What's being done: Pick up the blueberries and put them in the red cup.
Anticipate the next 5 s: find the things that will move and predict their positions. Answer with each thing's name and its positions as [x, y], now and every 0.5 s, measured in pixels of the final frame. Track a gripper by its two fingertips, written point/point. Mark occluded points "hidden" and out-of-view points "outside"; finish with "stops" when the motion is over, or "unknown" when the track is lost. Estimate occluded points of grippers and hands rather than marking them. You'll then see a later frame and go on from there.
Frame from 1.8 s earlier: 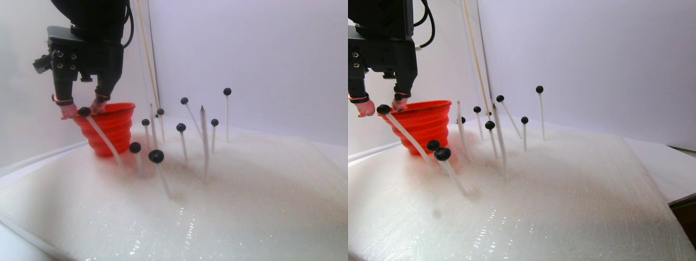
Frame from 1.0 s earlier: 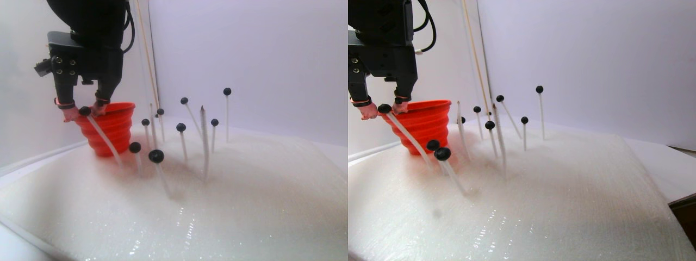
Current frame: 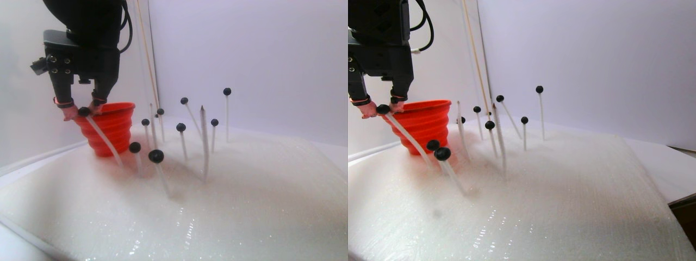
blueberry: [84, 112] [85, 110] [86, 99] [97, 99] [108, 99] hidden hidden hidden hidden hidden hidden
black gripper with pink fingertips: [72, 117]/[95, 113] [74, 114]/[95, 110] [75, 103]/[97, 101] [87, 103]/[107, 100] [99, 102]/[116, 99] [98, 101]/[121, 98] [103, 100]/[125, 98] [111, 90]/[130, 88] [120, 89]/[141, 87] [133, 80]/[152, 78] [142, 82]/[162, 78]

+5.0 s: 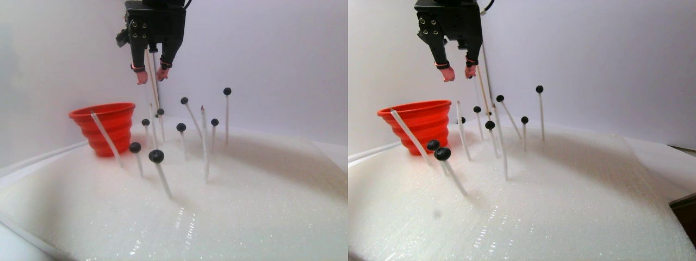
black gripper with pink fingertips: [142, 82]/[162, 78] [145, 96]/[163, 92] [148, 99]/[167, 96] [151, 103]/[170, 100] [152, 107]/[170, 103] [152, 110]/[170, 107] stops

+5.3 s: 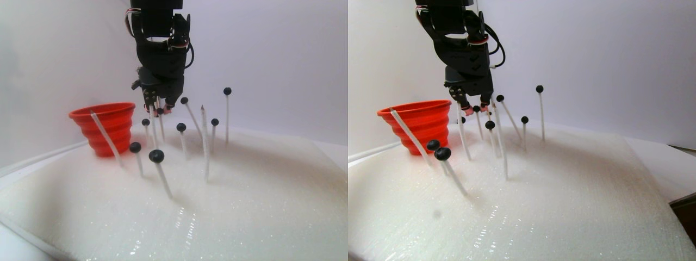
blueberry: [160, 111] [159, 105] [154, 99] [149, 92] [137, 89] [126, 85] [117, 84] hidden hidden hidden hidden
black gripper with pink fingertips: [152, 113]/[167, 111] [151, 109]/[166, 107] [146, 103]/[162, 100] [140, 98]/[157, 94] [129, 94]/[145, 90] [117, 90]/[134, 87] [106, 91]/[125, 89] [102, 97]/[124, 95] [110, 98]/[132, 96] [121, 98]/[141, 96] [129, 100]/[148, 98]

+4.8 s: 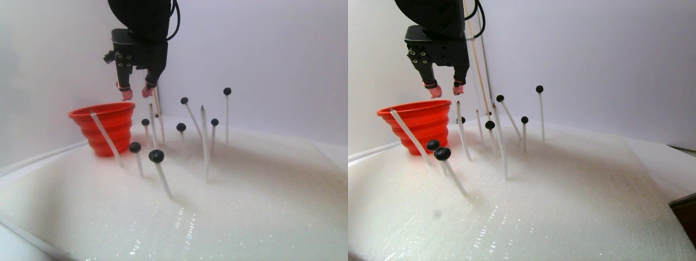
black gripper with pink fingertips: [127, 98]/[147, 96] [130, 104]/[150, 101] [134, 109]/[154, 107] [137, 115]/[158, 112] [138, 119]/[159, 115] [138, 122]/[159, 118] stops

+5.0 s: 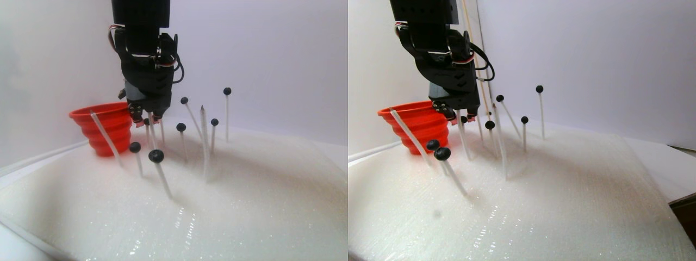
blueberry: [147, 122] [147, 120] [146, 117] [146, 114] [144, 105] [143, 95] [138, 90] [127, 92] [115, 94] hidden hidden
black gripper with pink fingertips: [139, 125]/[157, 121] [139, 123]/[157, 120] [139, 121]/[156, 117] [139, 119]/[155, 114] [137, 109]/[154, 105] [135, 100]/[153, 96] [129, 95]/[148, 91] [118, 96]/[137, 93] [107, 98]/[126, 94] [101, 100]/[124, 97] [101, 96]/[123, 93]

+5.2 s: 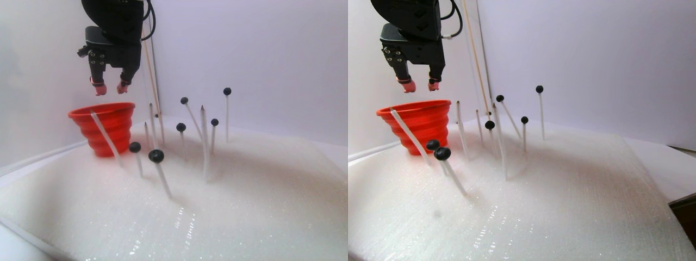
black gripper with pink fingertips: [101, 92]/[123, 90] [103, 89]/[124, 87] [108, 87]/[129, 85] [113, 84]/[134, 83] [118, 80]/[140, 79] [121, 80]/[143, 78] [120, 80]/[145, 78] [119, 82]/[145, 79] [118, 87]/[145, 86] [117, 101]/[144, 99] [117, 110]/[142, 108]

